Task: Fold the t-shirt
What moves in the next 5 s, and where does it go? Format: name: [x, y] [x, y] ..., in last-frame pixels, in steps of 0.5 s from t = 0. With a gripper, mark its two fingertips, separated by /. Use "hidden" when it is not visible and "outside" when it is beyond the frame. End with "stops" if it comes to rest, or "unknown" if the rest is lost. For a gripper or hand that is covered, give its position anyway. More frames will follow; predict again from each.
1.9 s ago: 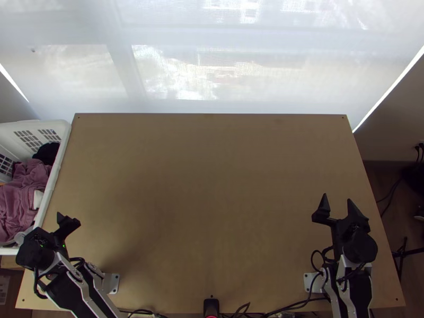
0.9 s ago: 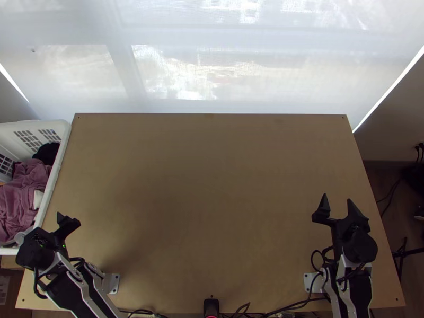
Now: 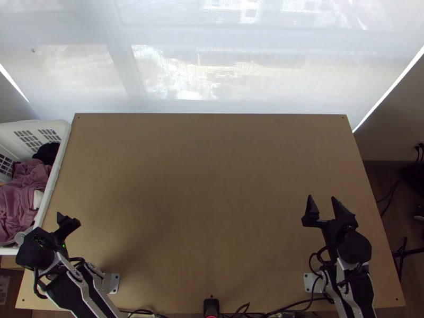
purple t-shirt: [20, 197] [20, 197] [20, 197] [20, 197] [20, 197] [20, 197] [21, 197] [22, 196] [22, 195] [20, 190] [19, 171]
white shirt with orange print: [33, 201] [33, 201] [33, 201] [33, 201] [33, 201] [33, 201] [33, 202] [32, 202] [32, 202] [28, 198] [21, 189]
robot's left gripper: [39, 228]/[62, 212] [39, 228]/[62, 212] [43, 225]/[66, 210] [44, 220]/[68, 206] [22, 209]/[42, 190] [0, 206]/[23, 191] [12, 212]/[33, 200] [16, 214]/[36, 202] [25, 212]/[29, 209] [13, 199]/[13, 199] outside
robot's right gripper: [307, 195]/[332, 197] [309, 190]/[334, 190] [323, 170]/[355, 170] [314, 161]/[346, 161] [316, 174]/[348, 173] [322, 184]/[355, 183] [320, 186]/[353, 184] [316, 191]/[348, 187] [315, 190]/[346, 186] stops

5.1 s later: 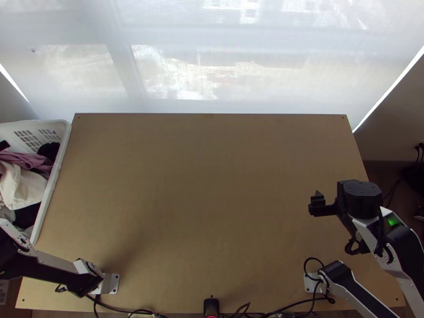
purple t-shirt: [19, 167] [21, 168] [42, 176] [78, 188] [79, 188] [79, 187] [73, 177] [68, 167] [88, 126] [151, 127] [201, 164]
white shirt with orange print: [20, 187] [23, 187] [31, 189] [44, 194] [44, 194] [44, 194] [46, 192] [48, 190] stops
robot's left gripper: outside outside [47, 161]/[47, 161] [93, 189]/[109, 189] [77, 174]/[97, 175] [62, 180]/[83, 178] [74, 175]/[74, 175] [64, 142]/[64, 142] [44, 72]/[44, 72] [130, 73]/[130, 73] [225, 143]/[225, 143]
robot's right gripper: [313, 191]/[345, 187] [316, 193]/[347, 190] [319, 195]/[350, 192] [321, 197]/[353, 195] [323, 199]/[354, 198] [322, 202]/[354, 201] [321, 207]/[351, 206] [319, 206]/[349, 205] [320, 206]/[350, 205] [323, 206]/[354, 206] [329, 204]/[361, 206]

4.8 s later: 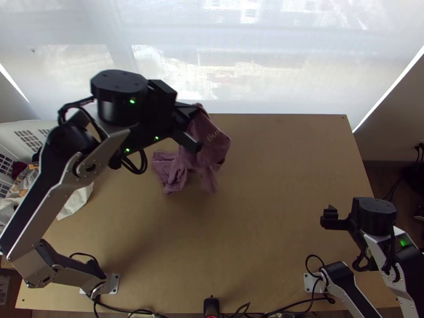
purple t-shirt: [197, 152] [208, 182] [212, 193] stops
white shirt with orange print: [50, 189] [50, 189] [50, 189] [50, 189] [51, 190] [48, 189] [34, 185] [21, 185] [20, 193] stops
robot's left gripper: [200, 109]/[200, 109] [219, 171]/[228, 183] [160, 150]/[181, 164] [103, 170]/[126, 175] [61, 179]/[86, 180] [66, 182]/[71, 183] [27, 160]/[28, 160] outside outside outside [51, 146]/[73, 138]
robot's right gripper: [326, 205]/[357, 206] [332, 203]/[364, 205] [334, 199]/[366, 202] [330, 193]/[361, 195] [327, 195]/[359, 197] [327, 196]/[359, 198] [325, 194]/[357, 196] [323, 191]/[354, 192] [321, 188]/[352, 188] [318, 187]/[349, 186] [316, 185]/[347, 183]

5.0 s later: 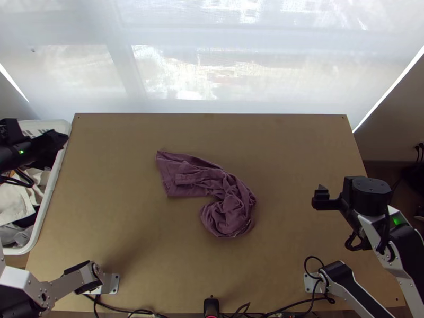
purple t-shirt: [212, 193] [212, 193] [212, 193] [212, 193] [212, 193] [212, 193] [208, 190] [205, 186] [203, 184] [202, 185] [202, 179]
robot's left gripper: [51, 146]/[73, 138] [100, 168]/[121, 168] [129, 179]/[149, 185] [164, 176]/[181, 184] [172, 177]/[187, 184] [183, 180]/[184, 181] [170, 160]/[170, 160] [150, 133]/[150, 133] [145, 134]/[145, 134] [142, 139]/[142, 139] [137, 136]/[137, 136]
robot's right gripper: [316, 185]/[347, 183] [300, 185]/[330, 177] [274, 185]/[300, 170] [275, 180]/[300, 165] [275, 177]/[301, 162] [275, 179]/[300, 164] [252, 186]/[273, 168] [225, 197]/[242, 176] [199, 209]/[213, 189] [206, 198]/[209, 194] [226, 174]/[226, 174]

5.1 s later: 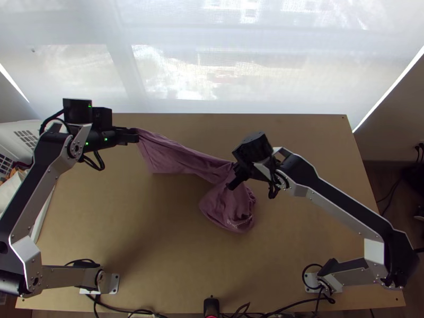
purple t-shirt: [201, 178] [206, 161] [205, 159] [197, 175] [188, 190] [195, 199] stops
robot's left gripper: [134, 134]/[134, 134] [124, 124]/[124, 124] [113, 123]/[113, 123] [85, 127]/[85, 127] [80, 148]/[80, 148] [105, 163]/[105, 163] [131, 166]/[131, 166] [138, 160]/[138, 160] [140, 163]/[140, 163] [137, 166]/[137, 166] [134, 169]/[134, 169]
robot's right gripper: [232, 166]/[232, 166] [251, 141]/[251, 140] [262, 110]/[262, 109] [282, 102]/[283, 102] [256, 179]/[256, 179] [242, 178]/[243, 178] [245, 175]/[256, 164] [224, 194]/[238, 174] [207, 223]/[217, 200] [204, 219]/[210, 207] [215, 201]/[215, 201]

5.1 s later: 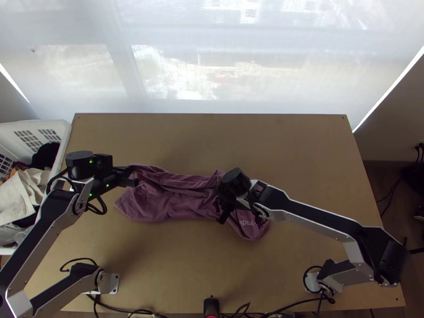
purple t-shirt: [195, 199] [192, 193] [192, 186] [189, 195] [189, 196] [189, 197] [189, 197] [189, 197] [189, 192] [189, 182] [187, 166]
robot's left gripper: [133, 169]/[133, 169] [120, 159]/[120, 159] [106, 154]/[106, 154] [109, 163]/[109, 163] [110, 167]/[110, 167] [111, 171]/[111, 171] [111, 174]/[111, 174] [111, 174]/[111, 174] [108, 169]/[108, 169] [96, 156]/[96, 156] [69, 134]/[69, 134]
robot's right gripper: [217, 198]/[217, 198] [243, 164]/[243, 164] [279, 155]/[279, 155] [268, 194]/[278, 186] [258, 215]/[273, 196] [251, 230]/[260, 207] [247, 228]/[254, 207] [251, 213]/[251, 212] [253, 188]/[253, 188] [273, 146]/[273, 146] [295, 116]/[295, 116]

